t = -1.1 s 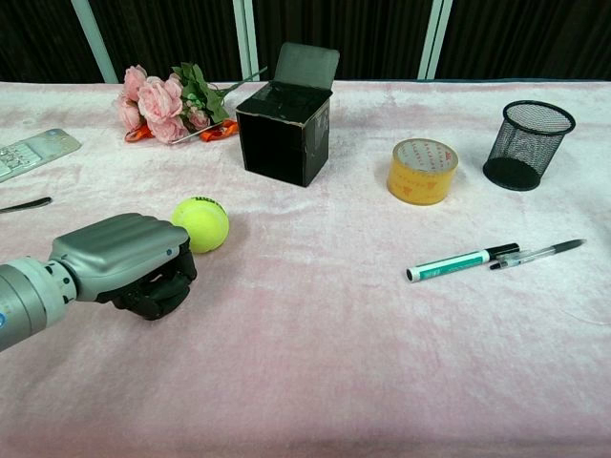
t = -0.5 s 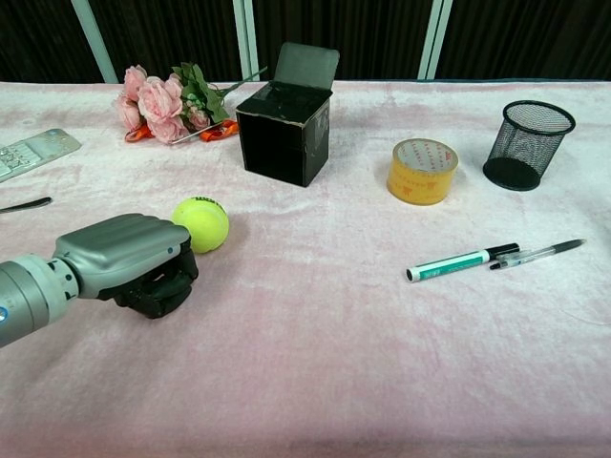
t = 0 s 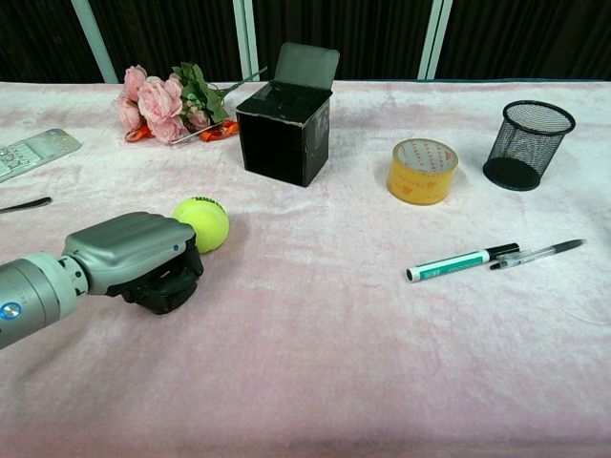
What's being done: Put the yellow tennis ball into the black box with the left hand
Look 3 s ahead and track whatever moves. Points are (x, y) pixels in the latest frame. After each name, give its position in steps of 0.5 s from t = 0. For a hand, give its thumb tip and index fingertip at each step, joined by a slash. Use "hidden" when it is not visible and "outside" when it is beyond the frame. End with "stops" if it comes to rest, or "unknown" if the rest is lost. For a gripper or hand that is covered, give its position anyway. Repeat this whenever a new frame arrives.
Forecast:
yellow tennis ball: (200, 225) (210, 217) (236, 195) (262, 169) (278, 151) (285, 143) (285, 143)
left robot hand: (192, 275)/(168, 273) (205, 258)/(182, 256) (232, 230)/(210, 228) (259, 203)/(240, 202) (283, 184)/(265, 184) (298, 179)/(281, 179) (297, 182)/(278, 182)

